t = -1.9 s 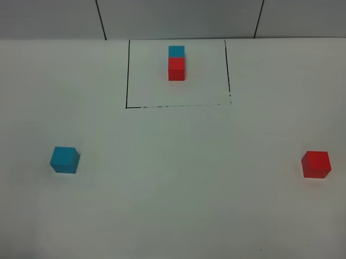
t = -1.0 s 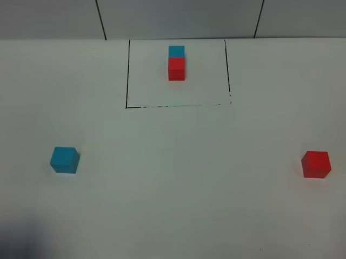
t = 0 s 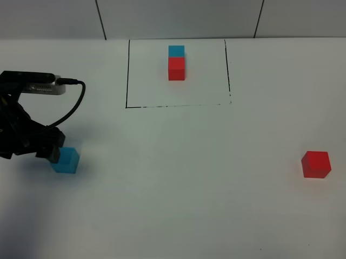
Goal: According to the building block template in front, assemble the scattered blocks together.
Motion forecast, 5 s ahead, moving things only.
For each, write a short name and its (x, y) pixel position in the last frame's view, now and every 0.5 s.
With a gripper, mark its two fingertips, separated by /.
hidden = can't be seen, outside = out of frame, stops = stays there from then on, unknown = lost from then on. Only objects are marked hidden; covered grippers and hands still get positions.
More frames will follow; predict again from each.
blue cube: (65, 160) (65, 160) (65, 160) (64, 160) (90, 146) (118, 133) (139, 131) (159, 128) (169, 128) stops
left gripper: (54, 162)/(7, 158) (68, 161)/(23, 158) (79, 163)/(37, 161) (77, 167)/(49, 166) (101, 155)/(80, 149) (126, 144)/(112, 134) (143, 142)/(135, 130) (160, 141)/(158, 127) (168, 142)/(169, 127) (170, 146)/(170, 129) (170, 146)/(171, 125)

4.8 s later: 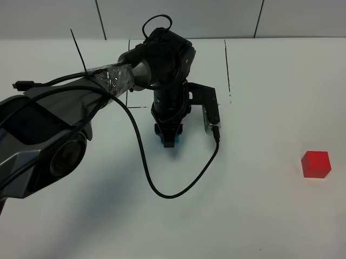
left gripper: (169, 146)/(170, 129) (173, 145)/(173, 118) (176, 108)/(163, 97) (116, 95)/(88, 82) (56, 87)/(24, 74) (6, 93)/(0, 86) outside outside outside outside outside

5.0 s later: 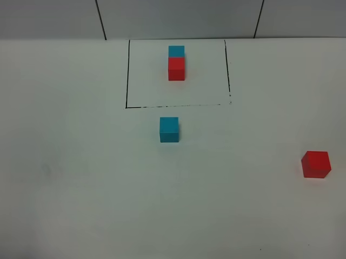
red cube: (316, 164) (316, 164) (316, 164) (316, 164) (316, 164) (316, 164) (316, 164) (316, 164) (280, 154) (243, 144) (210, 132)
right gripper: outside outside outside outside outside (297, 167)/(342, 166) (296, 171)/(338, 170) (296, 175)/(334, 175) (273, 167)/(292, 158) (249, 158)/(248, 140) (216, 145)/(215, 128)

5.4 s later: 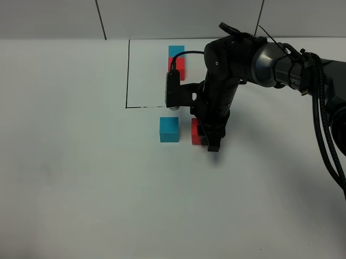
red cube: (201, 131) (198, 130) (195, 129) (190, 130) (188, 130) (185, 130) stops
right gripper: (206, 145)/(205, 127) (203, 144)/(202, 127) (200, 144)/(199, 126) (195, 144)/(195, 127) (192, 145)/(192, 127) (190, 149)/(191, 123) (195, 133)/(198, 106) (253, 124)/(245, 104) (269, 133)/(251, 116) (236, 140)/(223, 120) (198, 145)/(195, 121)

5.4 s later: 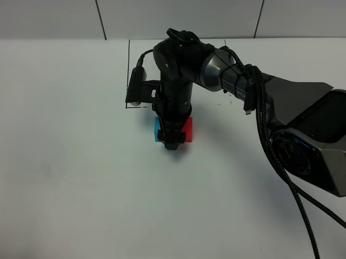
blue cube: (164, 129) (173, 124) hidden hidden hidden hidden (180, 126) stops
red cube: (183, 129) (192, 126) (185, 120) (190, 140) (185, 143) (184, 142) stops
right gripper: (171, 148)/(174, 121) (176, 141)/(181, 122) (172, 122)/(194, 114) (178, 141)/(200, 138) (171, 144)/(199, 140) (164, 142)/(205, 136) (184, 132)/(234, 125) (247, 112)/(300, 105) (306, 101)/(345, 97) outside outside

